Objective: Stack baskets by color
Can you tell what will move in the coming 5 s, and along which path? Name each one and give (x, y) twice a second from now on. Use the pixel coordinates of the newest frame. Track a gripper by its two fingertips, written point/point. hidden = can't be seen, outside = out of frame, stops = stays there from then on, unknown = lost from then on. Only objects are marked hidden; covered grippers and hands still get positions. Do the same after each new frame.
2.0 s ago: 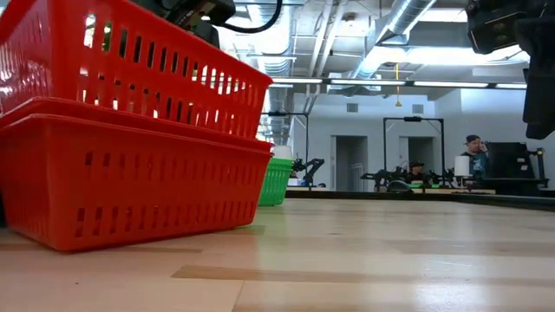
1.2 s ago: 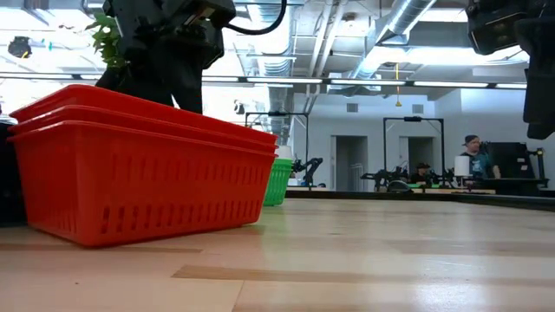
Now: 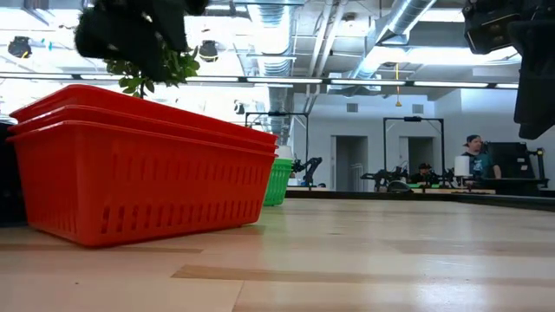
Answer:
robot's left gripper: (165, 78)/(182, 52) (176, 77)/(193, 54) (176, 84)/(192, 63) (196, 100)/(210, 78) (210, 95)/(211, 94) (208, 114)/(208, 114) (223, 119)/(223, 119) (259, 109)/(259, 109) (290, 20)/(290, 20) outside outside
robot's right gripper: (520, 121)/(526, 136) (519, 121)/(524, 136) (519, 121)/(526, 136) (522, 121)/(529, 137) (527, 122)/(532, 137) (528, 122)/(533, 137) (528, 122)/(533, 137) (527, 122)/(532, 137) (504, 123)/(512, 138) outside/(426, 24) outside

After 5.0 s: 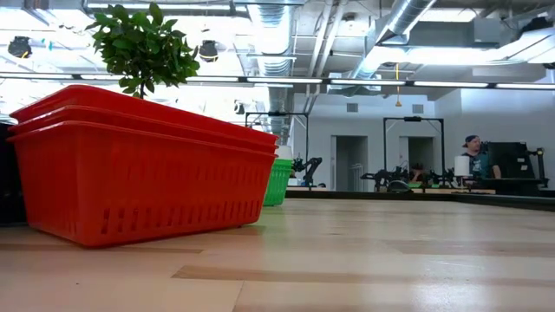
robot's left gripper: outside outside outside outside (89, 23)/(89, 23) stops
robot's right gripper: outside outside outside outside/(462, 14) (485, 10)/(461, 33) (480, 37)/(459, 57) (480, 49)/(459, 68) stops

